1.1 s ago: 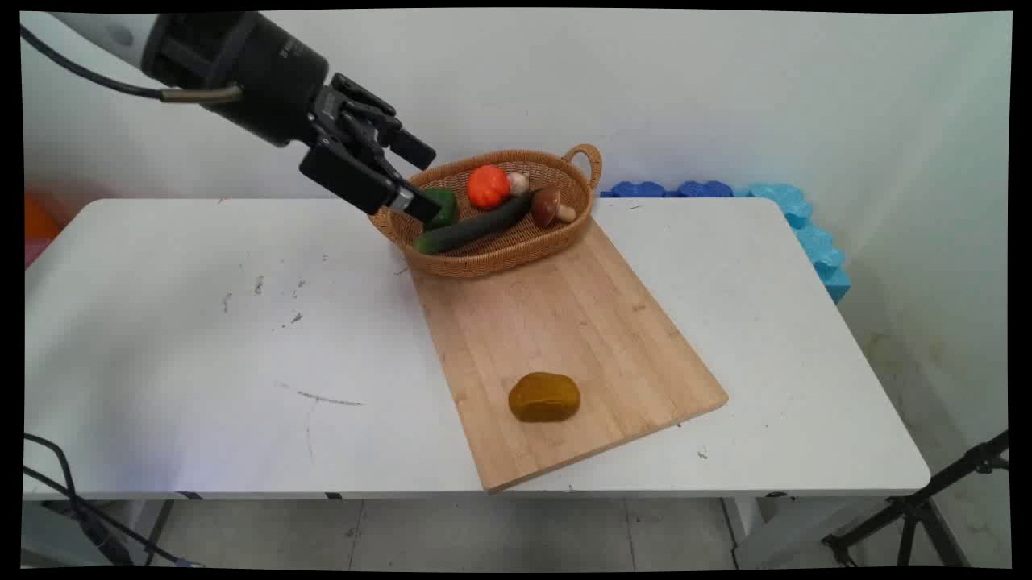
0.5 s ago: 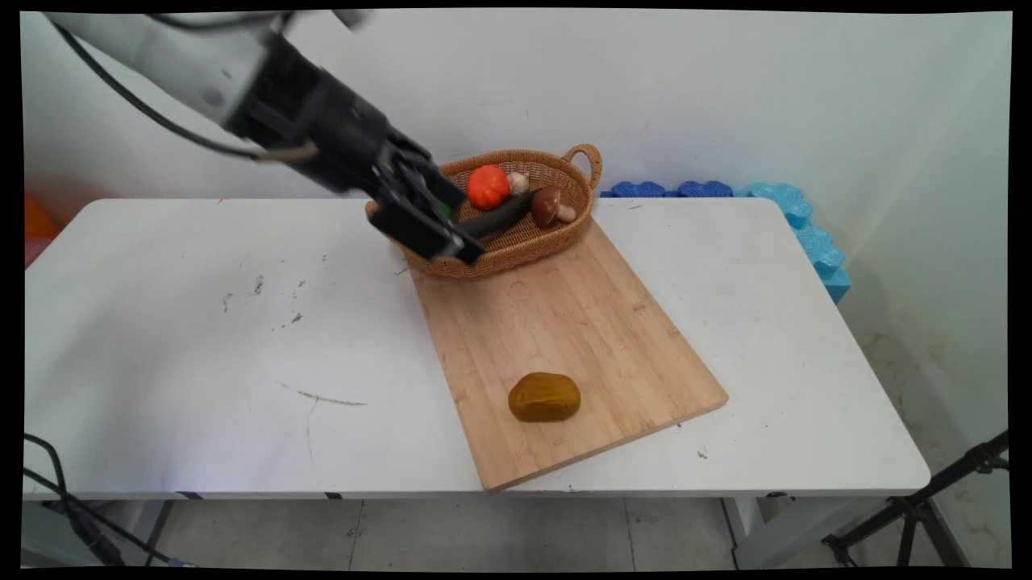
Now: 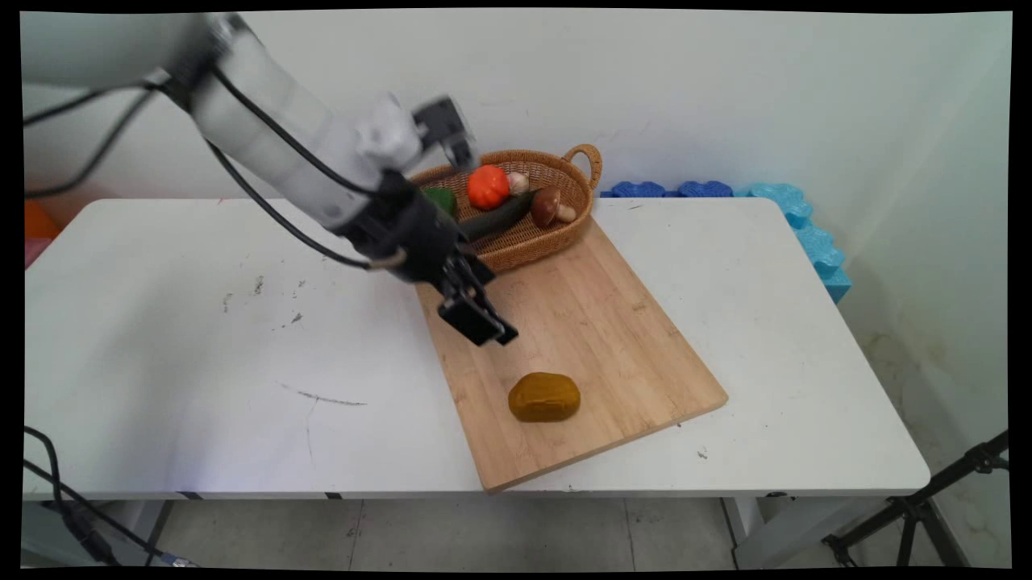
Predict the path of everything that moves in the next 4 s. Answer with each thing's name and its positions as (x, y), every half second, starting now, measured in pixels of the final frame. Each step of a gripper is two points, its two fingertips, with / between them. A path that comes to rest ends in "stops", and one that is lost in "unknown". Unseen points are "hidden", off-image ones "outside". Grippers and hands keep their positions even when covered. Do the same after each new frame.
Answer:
yellow-brown potato: (545, 396) (545, 396) (544, 396) (544, 394) (552, 380) (555, 314) (542, 242) (523, 218) (503, 195)
black robot gripper: (511, 338)/(490, 279) (529, 378)/(508, 318) (539, 396)/(522, 348) (549, 412)/(534, 375) (554, 392)/(543, 359) (561, 323)/(546, 293) (551, 245)/(535, 219) (532, 219)/(518, 197) (513, 193)/(501, 174)

